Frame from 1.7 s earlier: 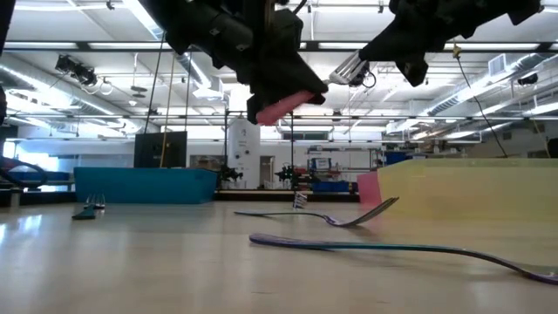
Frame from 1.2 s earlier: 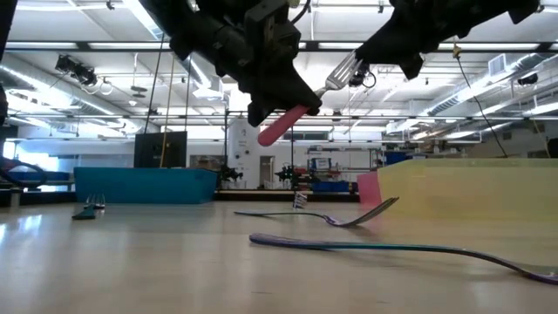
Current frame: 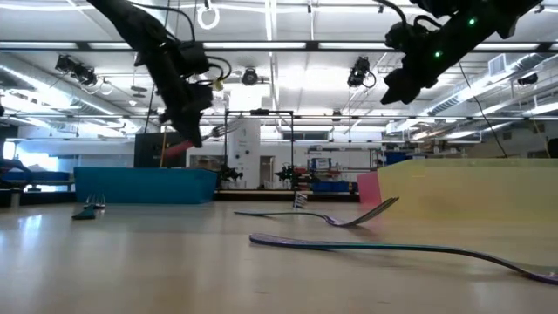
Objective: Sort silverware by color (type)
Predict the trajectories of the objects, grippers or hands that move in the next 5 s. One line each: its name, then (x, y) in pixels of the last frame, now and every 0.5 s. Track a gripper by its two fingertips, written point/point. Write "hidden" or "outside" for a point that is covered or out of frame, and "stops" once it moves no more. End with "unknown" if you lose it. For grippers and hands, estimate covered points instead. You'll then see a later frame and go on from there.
pink-handled fork: (201, 140) (182, 148) hidden hidden hidden hidden hidden hidden hidden hidden hidden
robot's left gripper: (200, 145)/(201, 145) (181, 151)/(182, 151) (171, 171)/(173, 172) (166, 177)/(169, 178) (181, 175)/(184, 176) (218, 152)/(219, 152) (253, 136)/(252, 135) (285, 149)/(281, 150) (294, 185)/(286, 189) (301, 184)/(290, 187) (304, 220)/(294, 224)
robot's right gripper: (381, 102)/(386, 98) (369, 89)/(374, 85) (363, 74)/(368, 71) (364, 75)/(369, 72) (373, 64)/(379, 61) (393, 35)/(400, 32) (406, 3)/(412, 6) (403, 6)/(410, 9) (400, 7)/(406, 11) (399, 5)/(405, 12) outside/(400, 7)

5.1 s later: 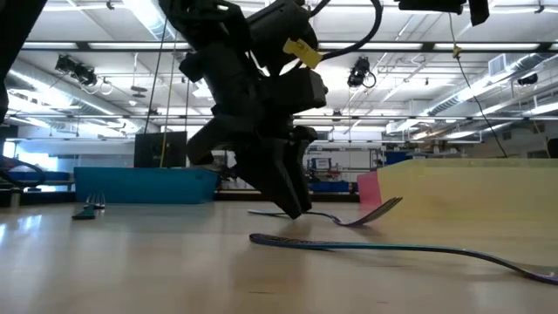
iridescent metal fork: (330, 216) (324, 216) (320, 200) (318, 174) (337, 126) (358, 82) (364, 68) (364, 68) (364, 67) (373, 58) (389, 44)
robot's left gripper: (303, 213)/(294, 218) (303, 207)/(294, 212) (294, 235)/(292, 236) (309, 184)/(308, 184) (338, 122)/(338, 122) (360, 77)/(361, 77) (365, 64)/(366, 64) (365, 64)/(366, 64) (365, 64)/(365, 64) (364, 67)/(365, 67) (351, 97)/(353, 97)
robot's right gripper: outside/(399, 8) outside/(398, 7) outside/(398, 8) outside outside/(413, 14) (399, 77)/(404, 83) (377, 93)/(386, 94) (371, 57)/(379, 59) (362, 59)/(371, 61) (360, 60)/(361, 60) (386, 33)/(386, 33)

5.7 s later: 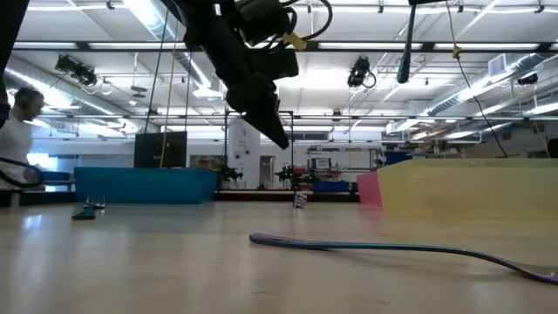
iridescent metal fork: (411, 24) (377, 9) (407, 45) (443, 101) (466, 152) (471, 198) (471, 207) stops
robot's left gripper: (287, 145)/(287, 145) (285, 127)/(285, 127) (283, 128)/(283, 129) (282, 130)/(282, 130) (282, 130)/(282, 130) (286, 127)/(286, 126) (288, 125)/(287, 125) (287, 126)/(287, 125) (280, 130)/(280, 129) (282, 121)/(280, 119) (283, 120)/(280, 118)
robot's right gripper: (411, 2)/(411, 2) outside (401, 30)/(401, 31) (462, 114)/(462, 115) (471, 147)/(470, 147) (473, 151)/(471, 149) (517, 118)/(516, 122) outside outside outside outside

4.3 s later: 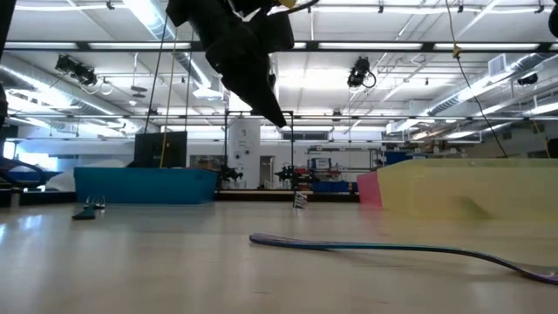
dark metal fork: hidden hidden hidden hidden hidden (484, 128) (390, 83) (359, 69) (356, 75) (354, 77) (361, 95)
robot's left gripper: (282, 125)/(281, 122) (282, 120)/(280, 118) (282, 121)/(280, 118) (282, 121)/(279, 118) (280, 124)/(276, 122) (288, 126)/(288, 125) (314, 98)/(315, 93) (333, 71)/(335, 66) (330, 55)/(333, 50) (330, 55)/(333, 50) (323, 80)/(325, 76)
robot's right gripper: outside outside outside outside outside (506, 131)/(507, 132) (377, 77)/(378, 77) (351, 64)/(352, 63) (351, 72)/(352, 72) (349, 76)/(349, 76) (356, 85)/(357, 84)

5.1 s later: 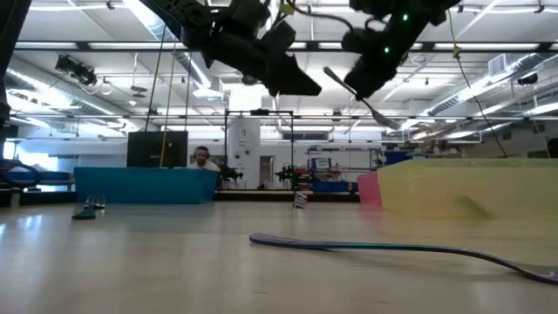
dark metal fork: (363, 99) (381, 126) (391, 142) (398, 149) (405, 157) hidden hidden hidden hidden hidden hidden
robot's left gripper: (319, 90)/(321, 87) (275, 136)/(276, 134) (252, 149)/(254, 147) (242, 160)/(243, 157) (238, 167)/(239, 165) (246, 166)/(246, 164) (258, 160)/(258, 158) (281, 143)/(284, 140) (289, 149)/(295, 146) (289, 166)/(296, 163) (300, 186)/(307, 183)
robot's right gripper: (357, 97)/(358, 97) (375, 123)/(375, 122) (392, 145)/(393, 144) (379, 146)/(380, 146) (402, 159)/(402, 159) (419, 173)/(420, 172) (417, 174)/(419, 172) (409, 169)/(413, 167) (391, 157)/(396, 157) (376, 154)/(382, 154) (367, 148)/(372, 149)

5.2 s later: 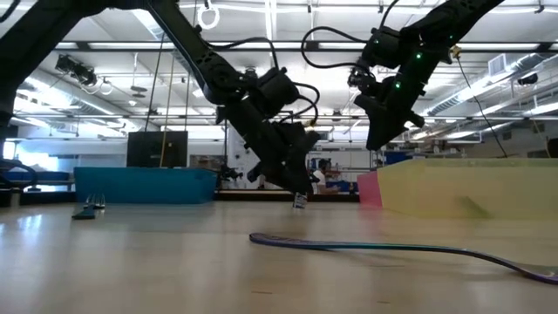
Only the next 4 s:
pink-handled fork: (300, 201) (297, 201) (297, 201) (297, 200) (294, 200) (284, 183) (240, 149) (200, 135) hidden
robot's left gripper: (304, 194)/(311, 191) (304, 192)/(311, 190) (288, 191)/(295, 191) (289, 196)/(297, 196) (287, 207)/(293, 207) (283, 202)/(283, 202) (240, 141)/(241, 141) (175, 147)/(176, 147) (149, 180)/(149, 180)

